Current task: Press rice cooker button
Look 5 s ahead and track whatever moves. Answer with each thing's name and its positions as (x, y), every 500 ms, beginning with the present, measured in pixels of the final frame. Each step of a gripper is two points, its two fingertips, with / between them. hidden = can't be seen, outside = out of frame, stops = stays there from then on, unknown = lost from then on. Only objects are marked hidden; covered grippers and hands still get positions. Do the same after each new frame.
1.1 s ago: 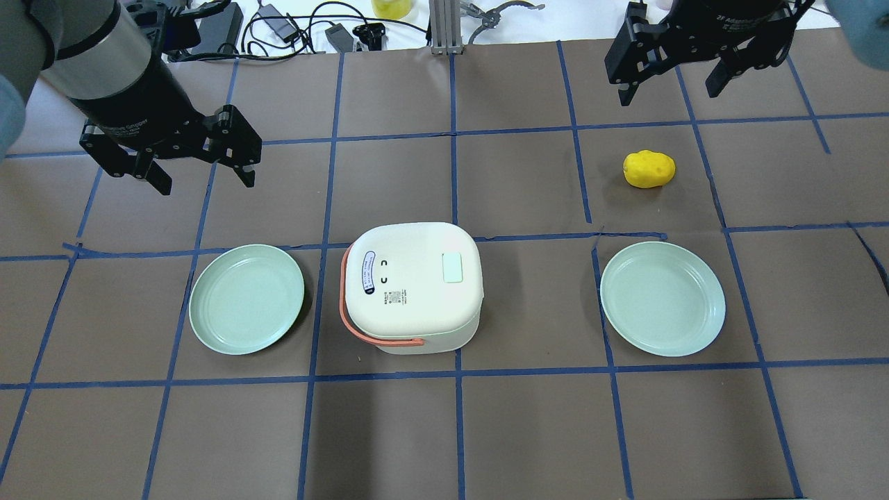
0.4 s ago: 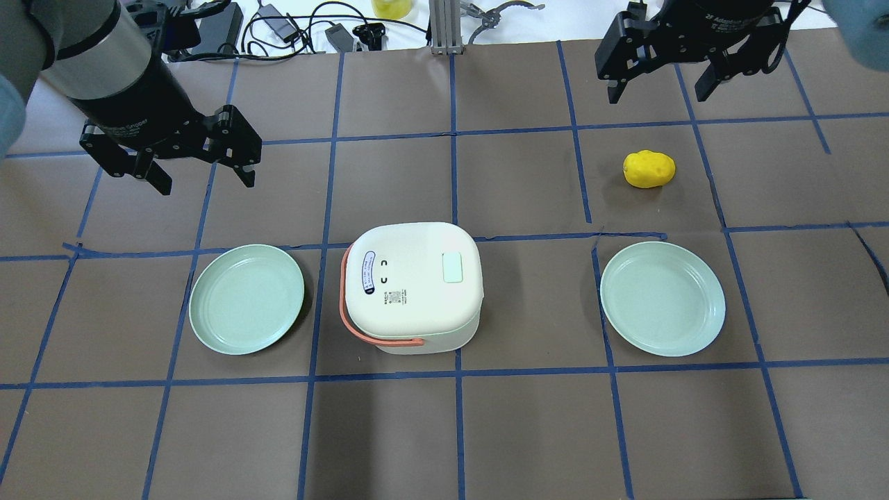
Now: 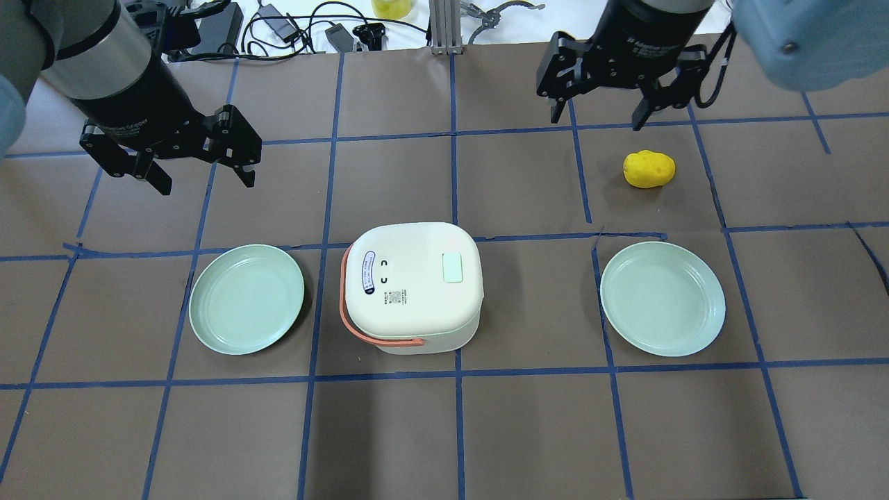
white rice cooker lid: (414, 279) (414, 279) (414, 279) (414, 279) (414, 279) (414, 279) (414, 279) (414, 279) (413, 276) (373, 262) (336, 253)
robot's right gripper: (558, 116)/(634, 123) (508, 198)/(539, 199) (486, 234)/(496, 234) (461, 248)/(462, 248) (455, 264)/(456, 264) (452, 266)/(454, 266) (453, 269)/(455, 269) (454, 269)/(455, 269) (453, 260)/(459, 260) (451, 202)/(507, 206) (521, 127)/(597, 131)

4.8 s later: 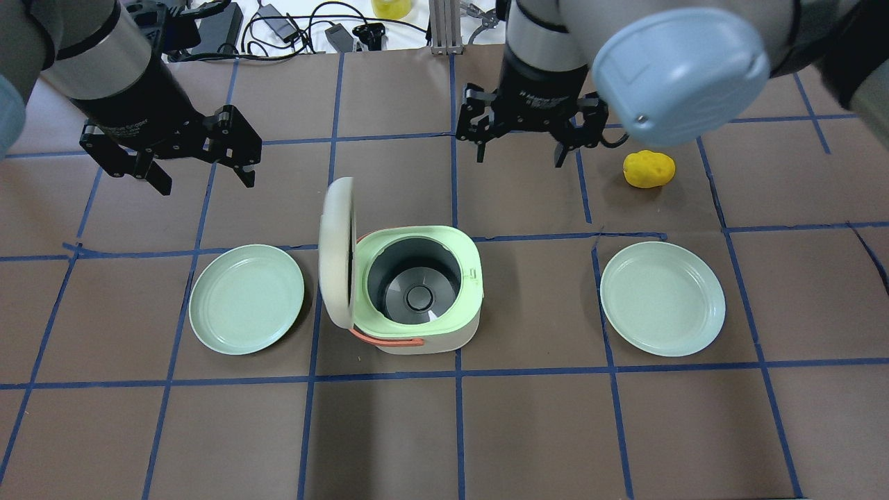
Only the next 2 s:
robot's right gripper: (483, 156)/(554, 161) (563, 107)/(642, 108) (618, 93)/(699, 90) (629, 87)/(712, 85) (626, 73)/(708, 73)

